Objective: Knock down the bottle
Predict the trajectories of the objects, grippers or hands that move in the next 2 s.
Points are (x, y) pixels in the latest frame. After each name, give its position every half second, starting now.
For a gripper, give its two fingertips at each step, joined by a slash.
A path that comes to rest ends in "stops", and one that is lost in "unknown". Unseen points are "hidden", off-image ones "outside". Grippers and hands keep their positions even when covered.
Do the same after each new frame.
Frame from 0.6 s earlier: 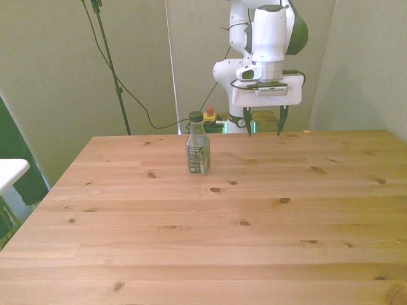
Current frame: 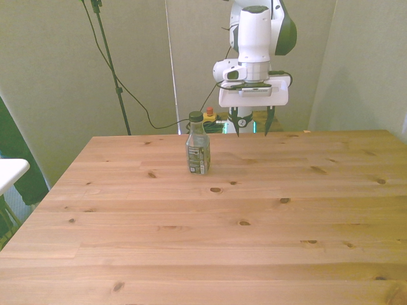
gripper: (240, 132)/(265, 132) (227, 129)/(245, 130) (208, 113)/(215, 114) (198, 114)/(198, 114) (194, 127)/(194, 127)

